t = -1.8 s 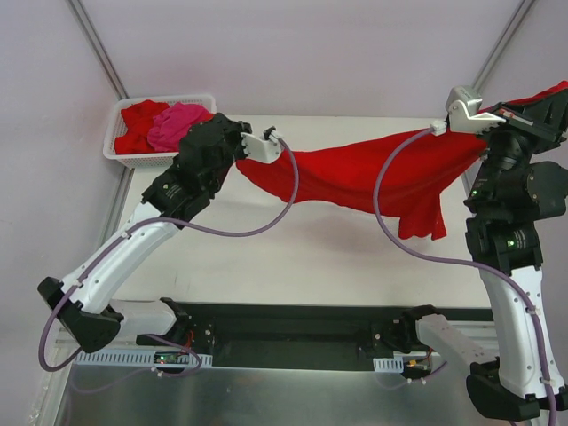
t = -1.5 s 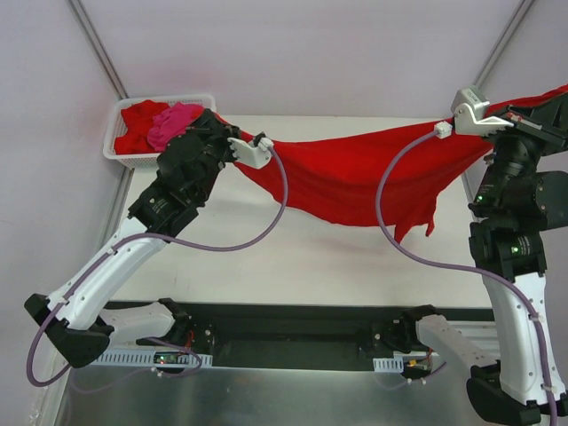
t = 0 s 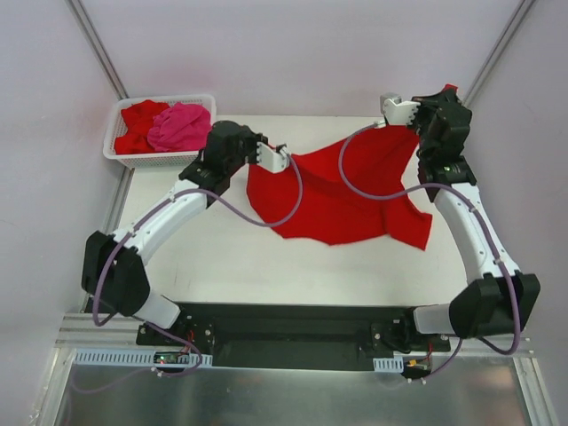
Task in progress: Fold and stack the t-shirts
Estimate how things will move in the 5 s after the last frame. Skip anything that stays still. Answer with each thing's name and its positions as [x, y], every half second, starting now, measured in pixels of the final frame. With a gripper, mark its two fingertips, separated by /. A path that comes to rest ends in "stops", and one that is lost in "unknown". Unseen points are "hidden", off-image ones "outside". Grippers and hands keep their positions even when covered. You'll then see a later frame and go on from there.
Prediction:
red t-shirt: [346, 189] [331, 174] [329, 174] [329, 174] [329, 174] [329, 174] [329, 174] [329, 174] [328, 177] [293, 210] [263, 231]
robot's left gripper: [246, 126]/[246, 127] [230, 103]/[231, 133] [269, 126]/[276, 159] [304, 149]/[319, 176] [303, 183]/[319, 200] [300, 190]/[316, 208] [285, 194]/[295, 215] [284, 201]/[290, 216] [286, 209]/[287, 210] [255, 188]/[255, 189] [235, 130]/[235, 131]
robot's right gripper: [449, 89]/[449, 88] [479, 100]/[503, 73] [445, 155]/[467, 131] [421, 230]/[438, 207] [435, 238]/[455, 214] [435, 238]/[455, 213] [435, 236]/[454, 212] [434, 232]/[453, 207] [435, 229]/[454, 204] [431, 219]/[450, 194] [431, 209]/[449, 184]

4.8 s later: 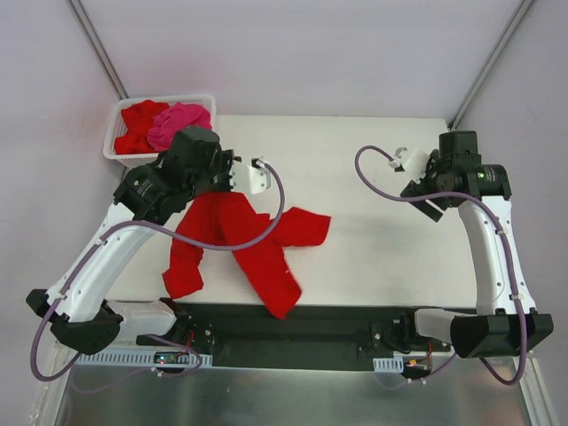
red t-shirt: [243, 241] [295, 215] [346, 188] [349, 186] [348, 187] [348, 187] [348, 187] [355, 185] [371, 194] [393, 198] [420, 196]
robot's left gripper: [219, 162]/[219, 163] [328, 123]/[328, 125] [316, 140]/[314, 178] [277, 175]/[286, 207] [271, 160]/[286, 188] [256, 154]/[272, 185] [254, 153]/[269, 183] [263, 166]/[275, 195] [279, 163]/[289, 190] [293, 162]/[304, 187] [305, 157]/[319, 181]
robot's right gripper: [430, 209]/[449, 184] [435, 208]/[454, 183] [443, 205]/[467, 178] [416, 201]/[432, 185] [390, 209]/[403, 206] [386, 198]/[399, 194] [385, 204]/[395, 200] [404, 168]/[404, 168] [429, 172]/[429, 172] [446, 144]/[447, 144] [477, 120]/[478, 120]

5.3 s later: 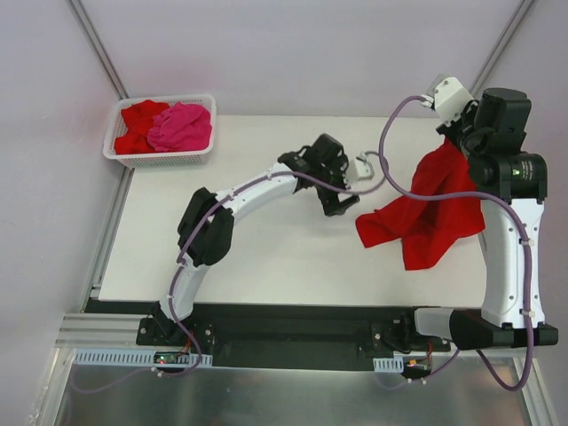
red t-shirt: [433, 208] [431, 209] [430, 212] [430, 213] [420, 209] [393, 195] [373, 187] [360, 171] [347, 232] [338, 254] [345, 238]
robot's left gripper: [337, 186]/[345, 213] [367, 187]/[368, 218] [383, 196]/[378, 225] [385, 201]/[381, 221] [381, 209]/[380, 209] [339, 155]/[339, 156] [299, 147]/[300, 148] [255, 159]/[255, 159] [232, 220]/[232, 221] [227, 242]/[226, 243] [221, 121]/[221, 122]
robot's right gripper: [474, 127]/[474, 127] [472, 134]/[472, 134] [472, 146]/[472, 146] [470, 150]/[470, 150] [466, 156]/[466, 156] [467, 155]/[467, 155] [469, 151]/[469, 151] [492, 122]/[492, 122] [482, 169]/[482, 169] [432, 199]/[432, 199] [464, 119]/[464, 119]

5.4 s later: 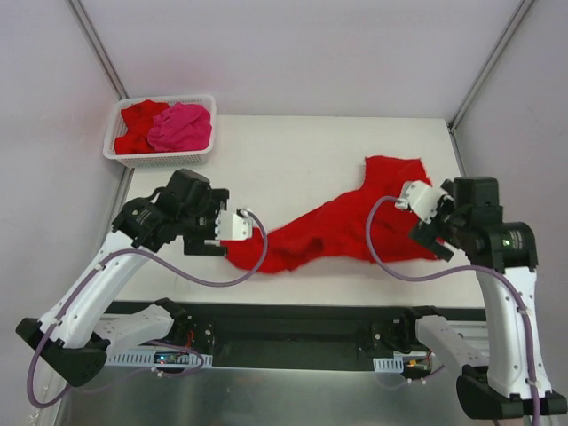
red t-shirt: [351, 224] [343, 243] [343, 243] [343, 243] [343, 243] [343, 243] [342, 243] [328, 234] [312, 222] [311, 217] [310, 217]
robot's left gripper: [210, 204]/[209, 241] [211, 191]/[215, 228] [260, 189]/[273, 213] [278, 200]/[291, 219] [264, 206]/[277, 227] [257, 223]/[269, 246] [268, 234]/[276, 248] [271, 241]/[272, 242] [241, 186]/[242, 186] [236, 159]/[247, 188] [227, 182]/[236, 211]
robot's right gripper: [439, 240]/[462, 208] [424, 213]/[451, 185] [400, 208]/[425, 191] [406, 215]/[427, 205] [410, 216]/[433, 203] [413, 215]/[435, 202] [416, 213]/[439, 199] [417, 214]/[441, 199] [418, 217]/[441, 201] [413, 215]/[435, 200] [380, 227]/[395, 210]

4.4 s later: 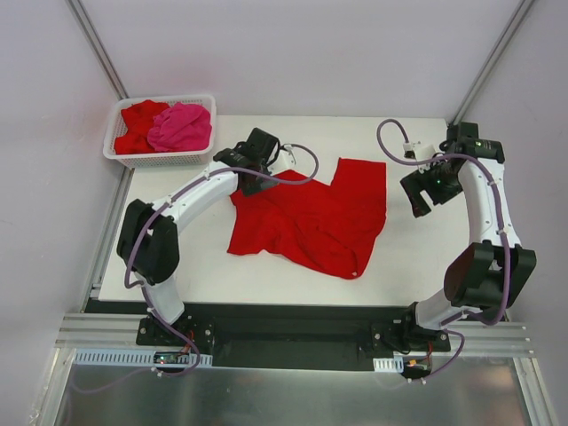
red t-shirt: [311, 217] [310, 217] [310, 217] [310, 217] [310, 217] [309, 218] [308, 219] [305, 222] [302, 225] stops
robot's left gripper: [237, 160]/[246, 184] [229, 178]/[238, 207] [221, 189]/[231, 219] [254, 213]/[261, 242] [258, 233]/[265, 256] [255, 251]/[256, 253] [243, 261]/[243, 262] [234, 272]/[234, 273] [236, 270]/[236, 271] [233, 274]/[233, 275] [231, 279]/[231, 279]
robot's right gripper: [416, 215]/[438, 200] [380, 228]/[395, 210] [373, 211]/[388, 197] [369, 214]/[383, 203] [373, 222]/[386, 209] [369, 216]/[378, 204] [373, 215]/[374, 214] [378, 201]/[379, 200] [358, 211]/[369, 198] [362, 210]/[362, 210] [369, 195]/[369, 195]

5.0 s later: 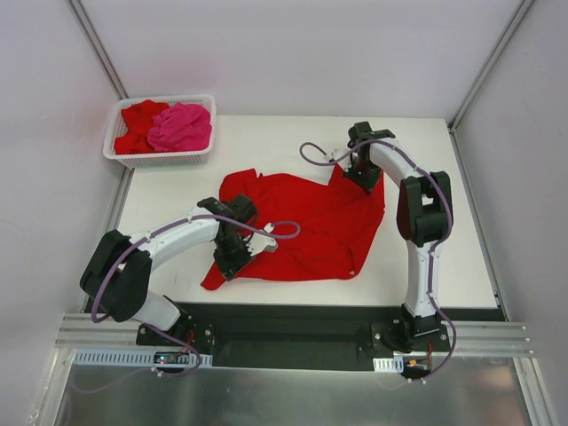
robot's left gripper: [230, 279]/[231, 280] [230, 271]/[236, 288] [246, 197]/[257, 226] [272, 169]/[280, 193] [266, 160]/[271, 184] [254, 155]/[257, 177] [252, 158]/[255, 179] [247, 160]/[251, 181] [243, 138]/[250, 165] [261, 201]/[264, 226] [261, 207]/[266, 231]
robot's right gripper: [369, 193]/[369, 193] [368, 183]/[374, 172] [363, 204]/[376, 183] [363, 247]/[372, 237] [358, 253]/[369, 241] [350, 254]/[360, 242] [363, 262]/[363, 262] [384, 275]/[386, 273] [377, 246]/[394, 223] [355, 221]/[373, 203] [350, 204]/[366, 185]

